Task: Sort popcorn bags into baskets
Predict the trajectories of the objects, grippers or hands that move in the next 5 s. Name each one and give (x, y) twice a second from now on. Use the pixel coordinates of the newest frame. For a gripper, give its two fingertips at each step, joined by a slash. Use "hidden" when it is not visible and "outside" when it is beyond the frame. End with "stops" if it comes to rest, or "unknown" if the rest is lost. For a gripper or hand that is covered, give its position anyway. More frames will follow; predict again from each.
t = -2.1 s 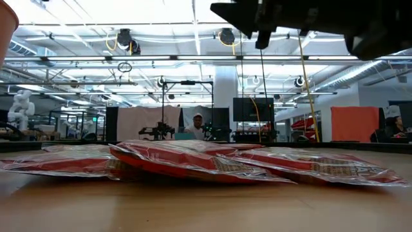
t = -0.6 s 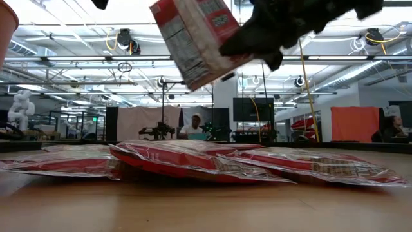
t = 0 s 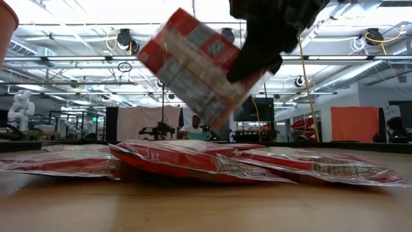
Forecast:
red popcorn bag: (202, 70) (201, 75) (200, 81) (186, 72) (147, 38) (158, 17) (157, 9) (155, 15) (152, 45) (152, 54) (153, 57)
robot's left gripper: outside (204, 54)/(195, 47) (201, 55)/(199, 54) (190, 49)/(188, 48) (143, 9)/(139, 6) outside outside outside outside (163, 30)/(156, 17) (168, 37)/(161, 28)
robot's right gripper: (230, 72)/(230, 74) (230, 84)/(231, 85) (228, 85)/(228, 86) (224, 67)/(227, 70) (223, 41)/(227, 55) (194, 34)/(202, 47) (173, 7)/(179, 20) (174, 23)/(174, 24) (175, 52)/(176, 53) (176, 58)/(176, 59) (177, 62)/(177, 63)

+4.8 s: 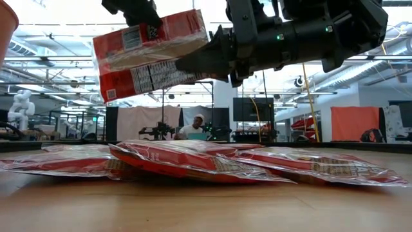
robot's left gripper: (169, 37)/(160, 24) (159, 41)/(156, 38) (160, 50)/(154, 44) (156, 47)/(155, 46) outside outside outside outside outside outside outside
robot's right gripper: (176, 59)/(177, 60) (177, 65)/(178, 65) (177, 64)/(178, 65) (176, 51)/(179, 55) (201, 2)/(203, 27) (211, 17)/(212, 41) (210, 22)/(213, 43) stops

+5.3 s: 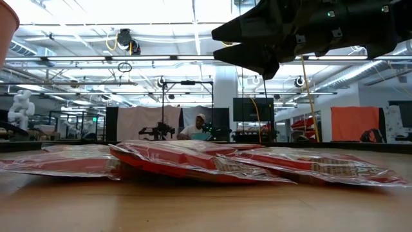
red popcorn bag: (183, 147) (183, 147) (183, 147) (183, 147) (183, 147) (177, 146) (166, 140) (157, 130) (157, 127) (155, 121) (148, 108)
robot's left gripper: outside outside (129, 29)/(126, 27) (141, 54)/(140, 53) (140, 55)/(139, 53) (140, 56)/(139, 54) (141, 64)/(140, 62) (152, 92)/(153, 94) (161, 111)/(166, 120) (161, 114)/(167, 124) (165, 118)/(165, 119)
robot's right gripper: (211, 27)/(214, 48) (212, 45)/(218, 61) (213, 94)/(222, 97) (231, 135)/(232, 129) (236, 149)/(233, 144) (227, 150)/(227, 149) (209, 133)/(209, 133) (200, 109)/(200, 109) (194, 98)/(194, 98) stops

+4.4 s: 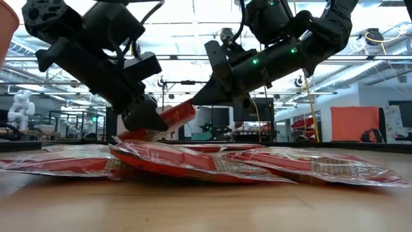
red popcorn bag: (156, 124) (150, 111) (143, 97) (116, 67) (67, 28) (8, 3) hidden hidden hidden hidden hidden
robot's left gripper: (161, 117)/(167, 128) (165, 119)/(165, 121) (153, 97)/(152, 99) (119, 54)/(117, 54) (64, 1)/outside outside outside outside outside outside outside
robot's right gripper: (193, 97)/(193, 97) (192, 98)/(192, 98) (196, 88)/(201, 92) (207, 89)/(212, 98) (212, 85)/(218, 93) stops

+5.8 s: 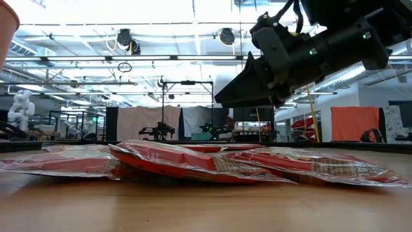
red popcorn bag: (312, 166) (312, 166) (312, 166) (313, 166) (317, 168) (317, 174) (335, 173) (344, 172) (344, 172) (336, 170) (290, 161)
red popcorn bag: (194, 162) (194, 162) (194, 162) (194, 162) (191, 163) (175, 163) (177, 163) (179, 164) (179, 164) (179, 164) (189, 163)
robot's left gripper: outside (128, 35)/(125, 31) (133, 42)/(128, 37) (133, 42)/(128, 36) (133, 41)/(128, 35) (135, 42)/(130, 36) (135, 43)/(130, 36) (136, 43)/(132, 38) (136, 44)/(132, 38) (138, 45)/(135, 39) (141, 44)/(139, 38)
robot's right gripper: (216, 94)/(222, 100) (220, 94)/(226, 103) (304, 72)/(298, 85) (371, 127)/(354, 126) (363, 159)/(346, 156) (366, 152)/(353, 155) (351, 153)/(348, 154) (324, 149)/(324, 149) (317, 51)/(316, 55) (349, 121)/(347, 123) (256, 160)/(257, 160)

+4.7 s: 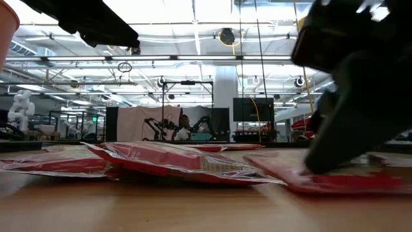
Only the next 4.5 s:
red popcorn bag: (332, 169) (263, 155) (261, 154) (261, 154) (258, 154) (248, 152) (247, 151) (238, 146) (221, 137) (204, 128)
red popcorn bag: (179, 164) (196, 162) (201, 162) stops
robot's left gripper: (139, 43)/(137, 37) (141, 44)/(139, 38) (140, 48)/(137, 42) (141, 48)/(138, 43) (146, 52)/(144, 48) (147, 51)/(146, 46) (152, 41)/(152, 35) (155, 45)/(155, 40) (162, 44)/(163, 40) (190, 78)/(193, 85)
robot's right gripper: (307, 159)/(307, 160) (234, 140)/(234, 140) (289, 98)/(289, 98) (318, 145)/(307, 134) (313, 151)/(303, 142) (298, 135)/(298, 135) (289, 116)/(287, 116) (280, 155)/(275, 144) (257, 129)/(257, 129) (218, 95)/(218, 95)

